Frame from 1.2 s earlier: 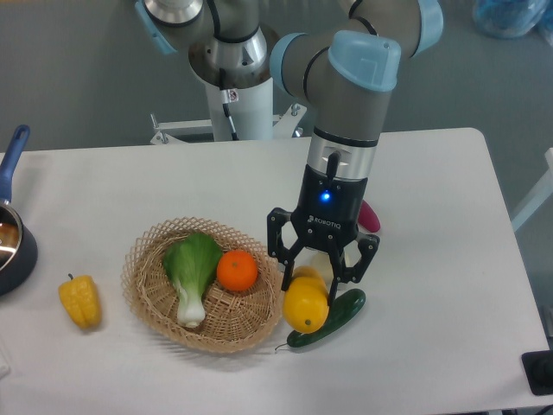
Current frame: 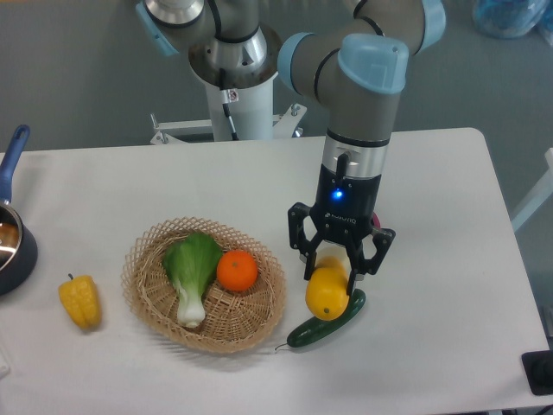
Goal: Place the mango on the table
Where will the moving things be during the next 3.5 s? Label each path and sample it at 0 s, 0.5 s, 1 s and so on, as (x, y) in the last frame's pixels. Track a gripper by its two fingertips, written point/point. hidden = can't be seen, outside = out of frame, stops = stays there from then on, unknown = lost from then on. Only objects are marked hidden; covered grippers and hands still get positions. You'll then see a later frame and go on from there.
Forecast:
yellow mango: (327, 290) (350, 279) (372, 268) (394, 258) (404, 270) (410, 283) (401, 295) (401, 295)
gripper: (342, 292)/(315, 283) (345, 277)/(323, 266) (365, 260)/(347, 247) (406, 260)/(387, 249) (427, 279)/(405, 271) (423, 283)/(400, 275) (436, 284)/(388, 268) (446, 291)/(392, 274)

